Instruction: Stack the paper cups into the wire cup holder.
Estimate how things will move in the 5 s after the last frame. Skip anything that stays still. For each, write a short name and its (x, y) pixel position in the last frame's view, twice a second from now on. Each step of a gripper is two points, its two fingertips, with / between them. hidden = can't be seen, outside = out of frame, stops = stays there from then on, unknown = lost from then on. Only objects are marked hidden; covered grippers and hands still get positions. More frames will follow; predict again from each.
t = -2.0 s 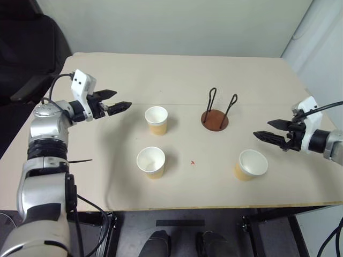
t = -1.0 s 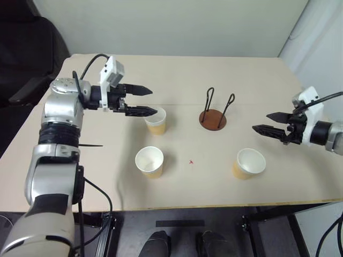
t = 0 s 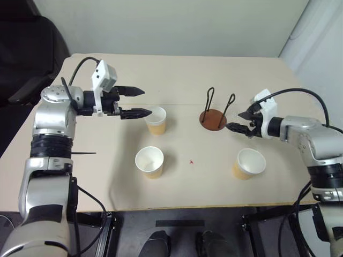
wire cup holder with wooden base: (215, 114) (215, 114) (215, 114) (211, 114) (201, 133) (195, 142) (189, 143) (189, 153) stops
left gripper: (145, 93)/(152, 112) (145, 92)/(152, 111) (144, 93)/(152, 112) (142, 97)/(149, 116) (141, 110)/(144, 131) (140, 117)/(142, 139) (144, 117)/(144, 141) (144, 115)/(144, 139) (148, 112)/(148, 137) (151, 109)/(151, 133) (148, 100)/(151, 126)
right gripper: (238, 115)/(225, 125) (229, 111)/(217, 122) (223, 112)/(218, 117) (219, 114)/(216, 117) (211, 132)/(209, 135) (205, 141)/(203, 144) (199, 141)/(197, 145) (198, 148)/(196, 156) (204, 145)/(197, 162) (218, 136)/(211, 154) (234, 102)/(224, 121)

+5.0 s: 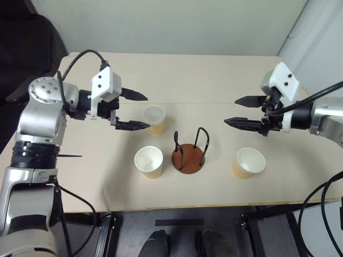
paper cup: (155, 119) (155, 119) (155, 119) (155, 119) (150, 114) (150, 109) (153, 101) (170, 96) (184, 100) (187, 113) (183, 126)
left gripper: (148, 100)/(151, 126) (140, 101)/(143, 126) (148, 103)/(148, 128) (152, 108)/(151, 129) (150, 120)/(151, 123) (149, 113)/(151, 117) (150, 103)/(153, 109) (163, 95)/(167, 104) (174, 96)/(178, 106) (177, 109)/(181, 119) (176, 119)/(176, 131)
right gripper: (234, 102)/(224, 121) (236, 102)/(226, 120) (232, 102)/(222, 122) (229, 103)/(220, 123) (230, 102)/(220, 122) (231, 104)/(222, 124) (233, 109)/(225, 130) (235, 116)/(227, 138) (234, 119)/(226, 140) (236, 117)/(228, 139) (237, 117)/(229, 138)

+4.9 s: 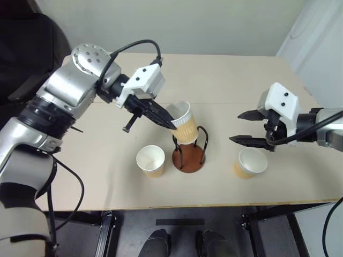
paper cup: (182, 122) (188, 141) (190, 145) stops
paper cup: (250, 164) (250, 164) (250, 164) (250, 164) (250, 164) (251, 164) (253, 164) (250, 138) (228, 104) (208, 109) (198, 116)
left gripper: (175, 120)/(177, 129) (183, 118)/(174, 138) (196, 86)/(190, 116) (182, 91)/(177, 121) (174, 94)/(169, 124) (170, 95)/(165, 125) (168, 95)/(163, 126) (163, 100)/(159, 129) (163, 101)/(158, 130) (166, 103)/(161, 132) (165, 103)/(161, 131)
right gripper: (237, 117)/(229, 138) (237, 117)/(229, 138) (237, 110)/(227, 130) (241, 129)/(234, 151) (244, 145)/(239, 165) (246, 158)/(243, 176) (249, 172)/(247, 176) (247, 146)/(243, 150) (228, 114)/(222, 121) (210, 117)/(205, 125) (200, 122)/(194, 132)

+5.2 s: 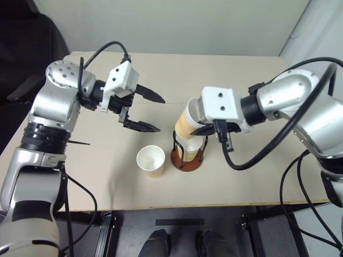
paper cup: (193, 118) (192, 128) (190, 135) (188, 141) stops
paper cup: (151, 162) (151, 162) (151, 162) (151, 162) (151, 162) (151, 162) (151, 162) (151, 162) (149, 162) (149, 151) (153, 127)
left gripper: (165, 103)/(161, 131) (164, 104)/(160, 131) (163, 105)/(158, 133) (162, 108)/(156, 135) (160, 116)/(153, 143) (158, 121)/(151, 147) (159, 127)/(151, 152) (161, 133)/(153, 155) (158, 143)/(155, 154) (156, 136)/(157, 141) (158, 109)/(160, 115)
right gripper: (196, 125)/(190, 134) (191, 117)/(185, 134) (185, 104)/(178, 129) (179, 94)/(171, 125) (179, 94)/(169, 124) (187, 99)/(177, 130) (206, 109)/(198, 140) (221, 120)/(216, 152) (223, 126)/(218, 157) (226, 134)/(221, 165) (228, 136)/(224, 167)

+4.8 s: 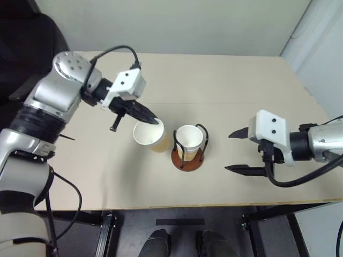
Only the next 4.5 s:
paper cup: (152, 135) (155, 114) (173, 108) (188, 107) (188, 116) (188, 124) (192, 135) stops
left gripper: (158, 118)/(159, 124) (159, 95)/(161, 102) (176, 87)/(179, 95) (191, 85)/(194, 94) (192, 95)/(194, 103) (193, 104)/(194, 111) (195, 109)/(190, 124) (194, 99)/(189, 118) (148, 104)/(150, 118) (128, 95)/(138, 105)
right gripper: (228, 137)/(224, 168) (229, 135)/(225, 165) (230, 137)/(226, 167) (232, 139)/(227, 168) (232, 140)/(227, 170) (232, 141)/(227, 171) (232, 142)/(227, 171) (234, 139)/(228, 169) (234, 126)/(223, 149) (255, 119)/(240, 136)

